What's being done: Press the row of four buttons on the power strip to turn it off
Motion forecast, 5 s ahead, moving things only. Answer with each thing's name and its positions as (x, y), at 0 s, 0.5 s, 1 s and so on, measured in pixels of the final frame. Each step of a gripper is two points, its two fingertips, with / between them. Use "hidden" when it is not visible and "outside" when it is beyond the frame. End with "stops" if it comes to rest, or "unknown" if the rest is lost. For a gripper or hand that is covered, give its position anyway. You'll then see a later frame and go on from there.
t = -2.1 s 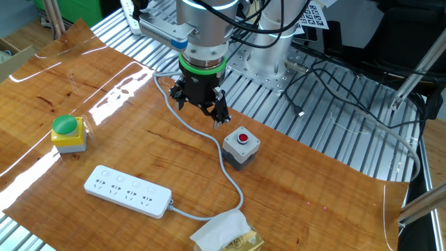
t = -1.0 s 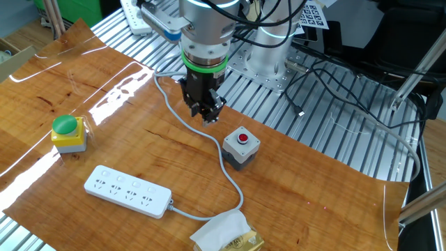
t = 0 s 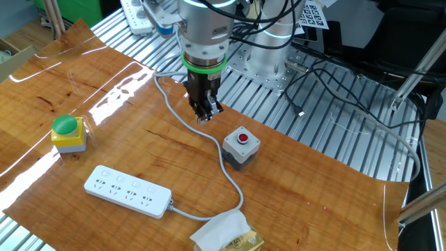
gripper: (202, 121)/(202, 121) (199, 127)/(199, 127) (188, 133)/(188, 133) (178, 140)/(178, 140) (166, 151)/(166, 151) (160, 162)/(160, 162) (158, 170)/(158, 170) stops

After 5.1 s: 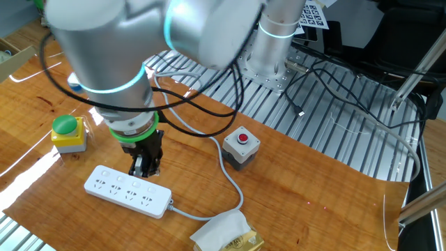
gripper: (156, 171)/(156, 171) (157, 171)/(157, 171) (156, 173)/(156, 173) (156, 174)/(156, 172) (156, 178)/(157, 175) (156, 177)/(157, 174) (156, 177)/(157, 175) (156, 177)/(157, 175) (154, 191)/(157, 181) (158, 178)/(163, 164) (155, 181)/(160, 167)

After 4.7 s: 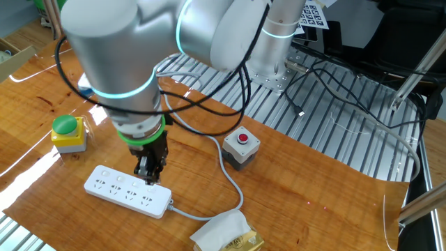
gripper: (157, 180)/(162, 166) (155, 179)/(160, 166) (151, 185)/(157, 172) (150, 189)/(156, 175) stops

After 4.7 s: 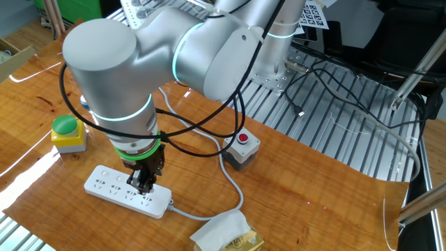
gripper: (150, 189)/(157, 176) (154, 185)/(160, 171) (154, 185)/(161, 172) (157, 183)/(162, 170) (155, 182)/(161, 169) (154, 183)/(160, 170) (152, 185)/(159, 172) stops

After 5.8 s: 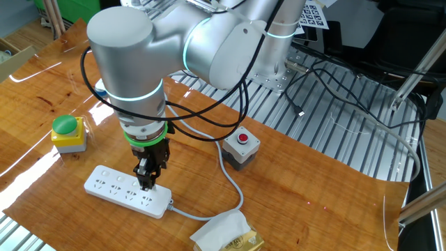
gripper: (153, 187)/(163, 169) (153, 184)/(163, 166) (149, 181)/(159, 162) (146, 177)/(155, 158) (144, 176)/(153, 158) (139, 179)/(148, 161) (137, 180)/(146, 162) (137, 181)/(146, 163) (137, 183)/(146, 165) (137, 181)/(147, 163) (135, 175)/(144, 156)

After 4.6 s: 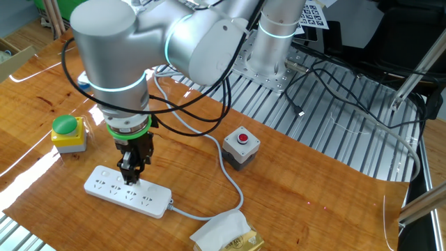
gripper: (137, 182)/(147, 164) (135, 175)/(144, 157) (132, 174)/(141, 156) (131, 173)/(141, 155) (132, 176)/(140, 156) (133, 175)/(140, 155) (133, 174)/(141, 155) (128, 177)/(137, 158) (117, 177)/(131, 159) stops

